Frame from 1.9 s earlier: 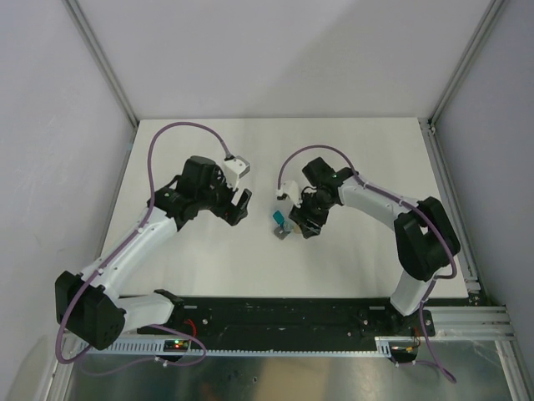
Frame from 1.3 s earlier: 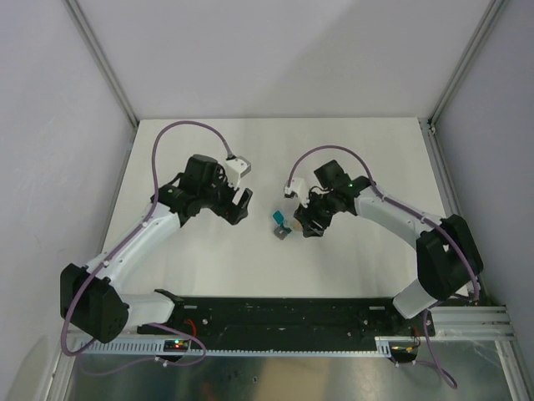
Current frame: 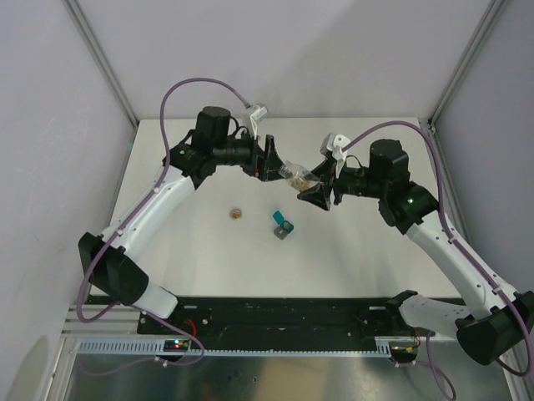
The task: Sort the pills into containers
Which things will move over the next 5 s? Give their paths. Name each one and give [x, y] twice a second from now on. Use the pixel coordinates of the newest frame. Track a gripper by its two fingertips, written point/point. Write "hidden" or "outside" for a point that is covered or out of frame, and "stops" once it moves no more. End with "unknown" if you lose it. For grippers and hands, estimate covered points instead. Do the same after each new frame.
clear pill bottle: [299, 178] [301, 177] [305, 182] [314, 195] [317, 197] [320, 198] [319, 198] [315, 199] [308, 203] [296, 210] [291, 212]
small orange bottle cap: [236, 214] [236, 214] [236, 214] [236, 214] [236, 214] [236, 214] [236, 214] hidden hidden [272, 197] [273, 201]
robot's left gripper: [277, 166]/[292, 175] [275, 168]/[292, 177] [244, 174]/[265, 183] [231, 199]/[251, 209] [230, 207]/[247, 216] [230, 211]/[245, 220] [232, 213]/[243, 219] [236, 209]/[244, 214] [258, 185]/[263, 193] [272, 195]/[274, 204] [273, 202]/[275, 211]
robot's right gripper: [298, 194]/[304, 177] [296, 193]/[302, 177] [302, 203]/[308, 188] [313, 215]/[319, 200] [319, 216]/[326, 202] [319, 216]/[326, 202] [319, 216]/[326, 202] [319, 218]/[325, 203] [306, 220]/[308, 204] [298, 229]/[297, 212] [297, 232]/[296, 214]

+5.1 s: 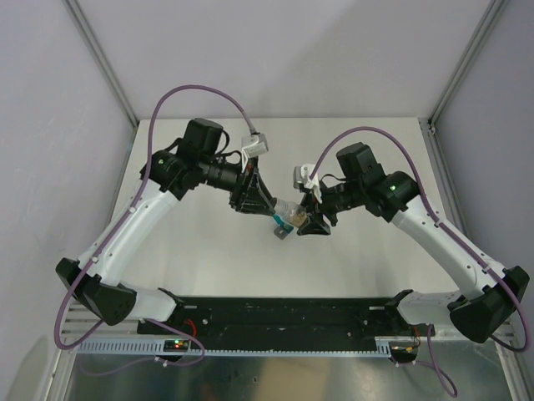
clear pill bottle: [290, 212] [290, 215] [291, 217] [292, 222] [293, 220] [296, 209] [298, 197] [300, 195] [301, 195] [302, 195] [305, 207]
small orange bottle cap: [274, 203] [275, 206] [277, 209] [277, 214] [278, 212] [282, 202] [285, 191] [287, 188] [288, 187] [289, 186] [290, 197]
robot's left gripper: [274, 204]/[275, 213] [275, 206]/[276, 214] [278, 209]/[279, 218] [281, 213]/[282, 224] [283, 213]/[281, 235] [279, 203]/[280, 236] [273, 182]/[282, 205] [283, 183]/[291, 196] [285, 182]/[292, 192] [288, 185]/[291, 191] [294, 198]/[295, 209]
robot's right gripper: [297, 232]/[296, 214] [296, 233]/[295, 215] [296, 235]/[295, 217] [300, 240]/[298, 225] [300, 245]/[295, 233] [301, 237]/[298, 222] [305, 217]/[307, 198] [305, 209]/[310, 191] [304, 210]/[309, 192] [304, 211]/[309, 193] [309, 225]/[310, 209]

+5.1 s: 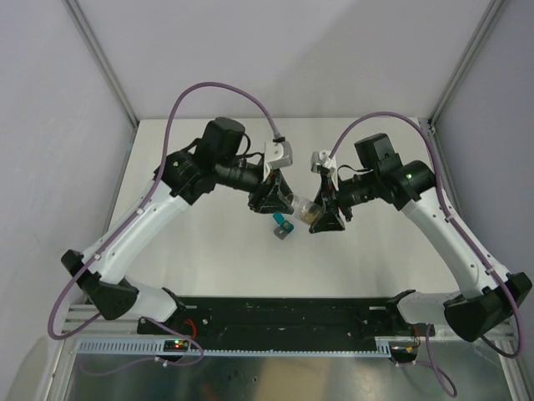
clear pill bottle: [305, 210] [300, 214] [303, 206] [304, 194] [305, 191] [305, 195] [304, 205] [301, 206] [299, 206] [303, 202] [305, 199]
small orange bottle cap: [290, 200] [283, 208] [288, 200] [290, 188] [291, 184] [291, 188] [288, 198] [285, 199] [282, 200] [287, 196] [289, 192]
robot's left gripper: [294, 200]/[294, 212] [291, 205]/[290, 225] [287, 183]/[292, 214] [288, 179]/[294, 194] [292, 185]/[294, 192] [293, 189]/[295, 197] [292, 198]/[292, 211] [290, 205]/[290, 219] [292, 193]/[293, 226] [286, 184]/[293, 202] [290, 192]/[292, 200]
robot's right gripper: [309, 228]/[309, 212] [310, 231]/[306, 219] [310, 224]/[310, 206] [310, 208]/[314, 189] [310, 207]/[314, 188] [310, 211]/[314, 193] [309, 222]/[309, 207] [308, 228]/[306, 215] [306, 223]/[305, 209] [309, 218]/[311, 200] [310, 216]/[312, 197]

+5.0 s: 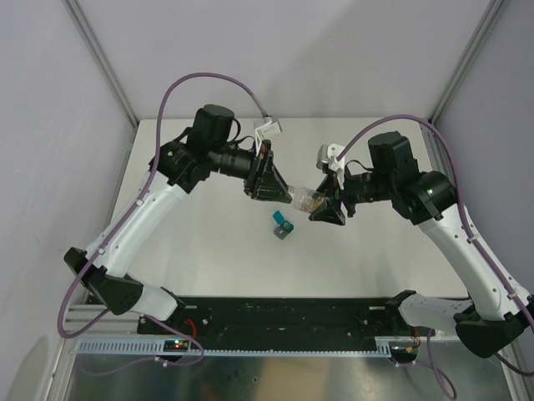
robot's left gripper: [290, 192]/[292, 199] [290, 194]/[292, 202] [290, 195]/[291, 207] [290, 195]/[291, 207] [292, 197]/[293, 209] [296, 197]/[299, 222] [301, 196]/[303, 220] [294, 187]/[297, 209] [292, 191]/[293, 203] [291, 195]/[292, 208] [293, 195]/[294, 208]

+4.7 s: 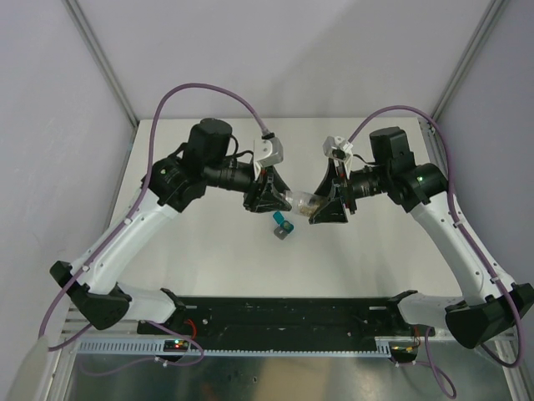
clear pill bottle: [305, 203] [306, 205] [306, 202] [306, 201] [307, 200] [305, 203] [277, 199] [232, 200] [208, 207] [210, 204] [211, 202]
small orange bottle cap: [287, 197] [290, 198] [289, 196] [290, 194] hidden hidden hidden hidden hidden hidden [209, 195]
robot's left gripper: [291, 195]/[292, 208] [294, 197]/[295, 208] [294, 194]/[295, 217] [300, 196]/[302, 218] [304, 198]/[305, 211] [305, 199]/[306, 212] [271, 188]/[277, 201] [216, 192]/[224, 204] [202, 200]/[210, 210] [206, 196]/[213, 206] [206, 197]/[213, 207]
robot's right gripper: [309, 218]/[308, 204] [311, 221]/[310, 206] [310, 218]/[310, 203] [310, 217]/[310, 202] [310, 218]/[310, 203] [311, 222]/[312, 199] [315, 222]/[320, 196] [321, 219]/[334, 194] [324, 221]/[339, 199] [324, 226]/[338, 205] [324, 226]/[339, 204]

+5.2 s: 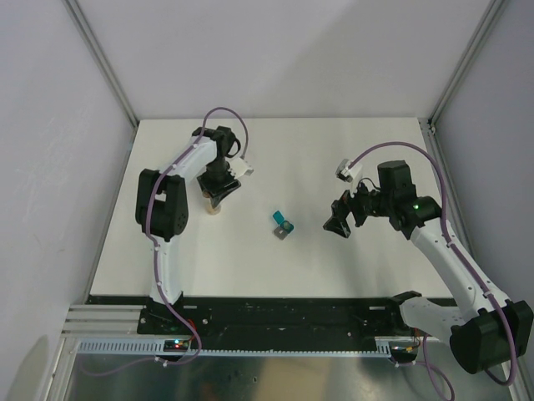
robot's left gripper: [206, 196]/[214, 207] [203, 192]/[217, 210] [199, 169]/[217, 189] [220, 192]/[240, 209] [246, 207]/[264, 226] [265, 219]/[281, 234] [271, 228]/[287, 241] [272, 230]/[285, 241] [274, 230]/[286, 241] [277, 232]/[285, 239] [280, 233]/[285, 243]
robot's right gripper: [324, 226]/[339, 204] [325, 226]/[339, 205] [326, 224]/[341, 204] [328, 217]/[346, 198] [336, 211]/[357, 196] [336, 213]/[356, 198] [335, 214]/[354, 199] [333, 216]/[352, 200] stops

